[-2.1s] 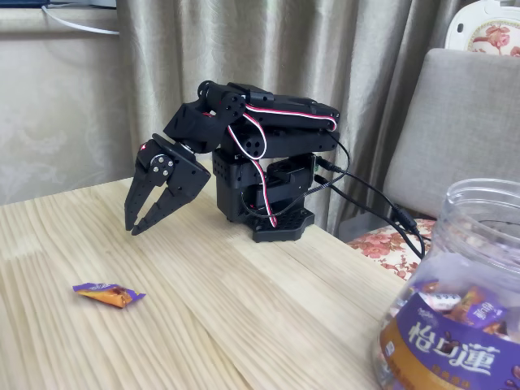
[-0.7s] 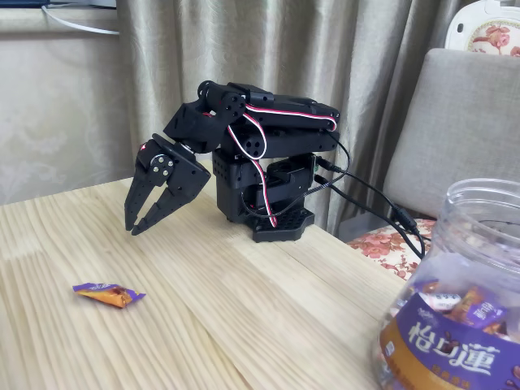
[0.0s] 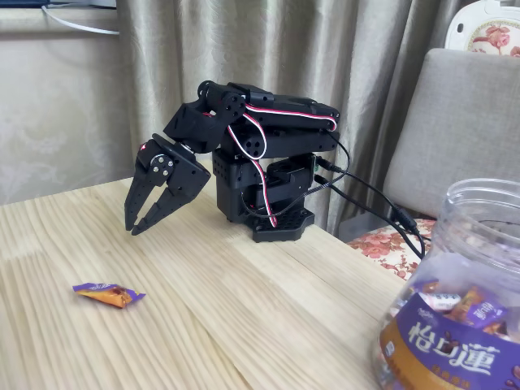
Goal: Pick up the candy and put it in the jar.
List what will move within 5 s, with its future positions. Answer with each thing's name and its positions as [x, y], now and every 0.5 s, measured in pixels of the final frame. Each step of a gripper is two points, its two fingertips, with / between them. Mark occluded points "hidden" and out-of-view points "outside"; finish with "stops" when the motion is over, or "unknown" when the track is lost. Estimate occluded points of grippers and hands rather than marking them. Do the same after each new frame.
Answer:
black robot gripper: [128, 229]/[134, 234] [128, 229]/[134, 234] [128, 229]/[134, 234] [128, 229]/[134, 234] [128, 229]/[134, 234] [128, 229]/[134, 234] [128, 229]/[134, 234] [128, 229]/[134, 234] [128, 229]/[134, 234] [128, 227]/[132, 232] [80, 182]/[90, 194]

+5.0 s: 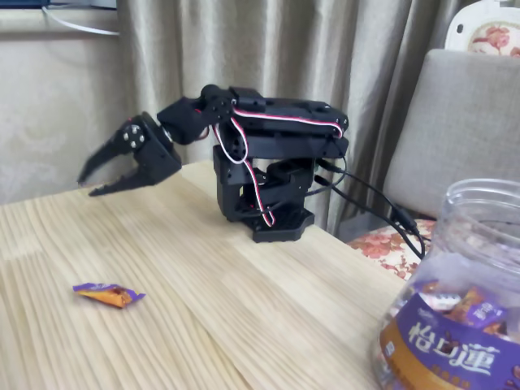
purple and orange wrapped candy: [110, 295] [110, 295] [110, 295] [110, 295] [110, 295] [112, 288] [125, 268] [155, 270] [185, 273] [185, 273] [181, 276]
black robot gripper: [80, 182]/[90, 194] [58, 95]/[80, 121] [95, 233]/[122, 222] [86, 286]/[110, 262] [90, 298]/[111, 278] [107, 298]/[123, 283] [122, 285]/[129, 277] [140, 270]/[147, 259] [158, 255]/[164, 241] [205, 272]/[204, 254] [197, 272]/[197, 258]

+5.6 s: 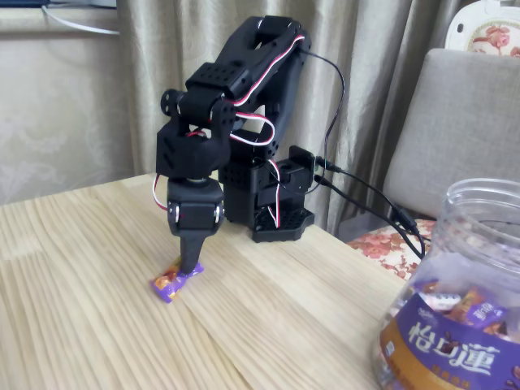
purple and orange wrapped candy: [176, 279] [173, 278] [169, 277] stops
black robot gripper: [187, 272]/[188, 263] [184, 275]/[183, 261] [180, 278]/[178, 259] [164, 272]/[164, 250] [103, 232]/[126, 223] [100, 215]/[128, 212] [159, 228]/[157, 213] [202, 234]/[176, 218] [208, 240]/[182, 224] [203, 240]/[183, 223] [234, 239]/[208, 225]

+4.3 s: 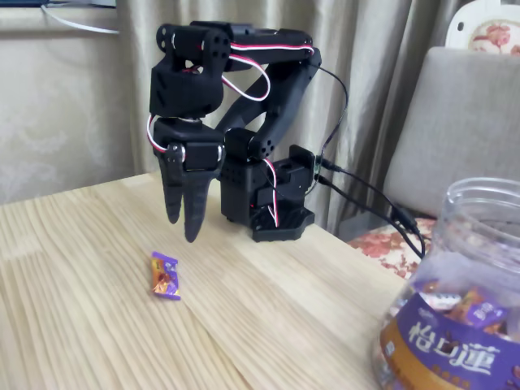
black robot gripper: [190, 241]/[173, 223] [222, 239]/[198, 224] [253, 242]/[222, 232] [198, 269]/[178, 251] [69, 253]/[94, 239] [53, 225]/[93, 219] [62, 197]/[112, 201] [70, 184]/[124, 194] [82, 195]/[127, 200] [92, 199]/[133, 202] [113, 188]/[158, 194]

